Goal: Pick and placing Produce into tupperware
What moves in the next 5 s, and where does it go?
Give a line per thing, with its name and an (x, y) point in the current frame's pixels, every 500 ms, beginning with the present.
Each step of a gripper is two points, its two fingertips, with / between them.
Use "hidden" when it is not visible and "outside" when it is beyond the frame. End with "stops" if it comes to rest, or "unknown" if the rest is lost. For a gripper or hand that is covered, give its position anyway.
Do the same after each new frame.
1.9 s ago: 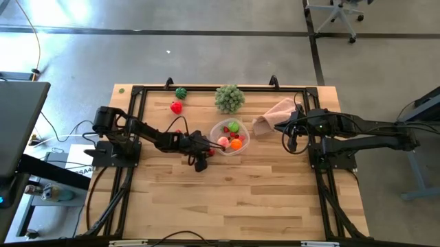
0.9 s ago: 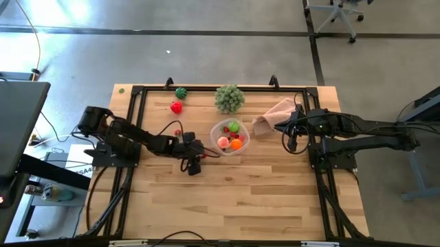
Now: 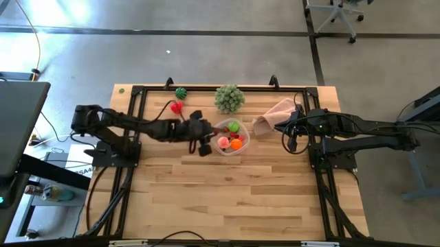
robot's left gripper: (216, 130)/(217, 135) (219, 130)/(220, 134) (219, 131)/(220, 134) (218, 129)/(219, 135) (219, 128)/(221, 133) (201, 127)/(203, 133) (190, 139)/(190, 145) (191, 135)/(190, 141) (192, 137)/(190, 143) stops

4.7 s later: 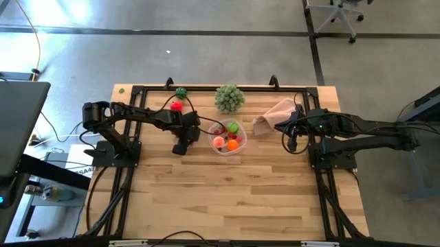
robot's left gripper: (193, 139)/(191, 144) (192, 140)/(191, 145) (192, 140)/(191, 145) (193, 140)/(192, 144) (194, 136)/(193, 140) (205, 123)/(205, 127) (218, 128)/(218, 132) stops

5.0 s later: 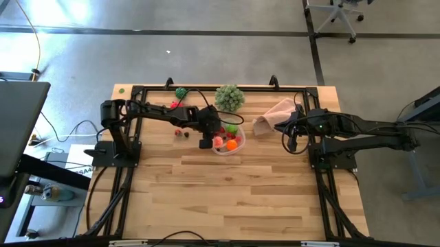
robot's left gripper: (217, 129)/(216, 135) (216, 125)/(216, 131) (196, 127)/(199, 132) (186, 130)/(191, 133) stops

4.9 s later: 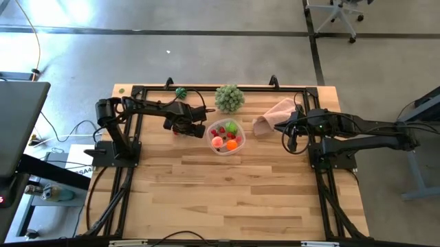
robot's left gripper: (183, 131)/(190, 133) (184, 132)/(190, 134) (185, 132)/(189, 134) (185, 132)/(189, 134) (186, 132)/(190, 133) (201, 124)/(205, 125) (212, 129)/(214, 132) (215, 131)/(218, 134) (216, 131)/(218, 134) (215, 131)/(218, 135) (198, 126)/(201, 129)

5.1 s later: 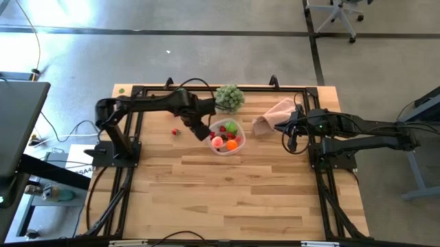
robot's left gripper: (194, 124)/(196, 127) (176, 125)/(178, 127) (176, 127)/(176, 128) (173, 127)/(173, 129) (173, 127)/(173, 132) (174, 128)/(173, 135) (176, 129)/(175, 137) (177, 129)/(176, 137) (177, 130)/(176, 135) (176, 129)/(176, 134) (180, 127)/(180, 132)

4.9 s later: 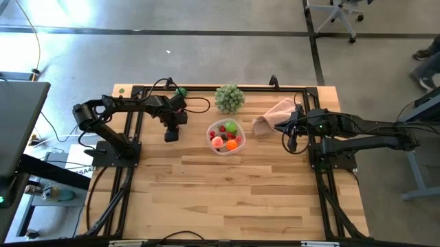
small red strawberry: hidden (195, 119) (212, 130) hidden hidden (217, 133) stops
robot's left gripper: (178, 128)/(178, 133) (196, 116)/(196, 122) (218, 124)/(218, 131) (224, 128)/(224, 134) (223, 129)/(223, 135) (222, 128)/(222, 136) (225, 118)/(227, 126) (191, 108)/(199, 109) (174, 111)/(183, 110) (174, 108)/(182, 107) (168, 105)/(182, 103)

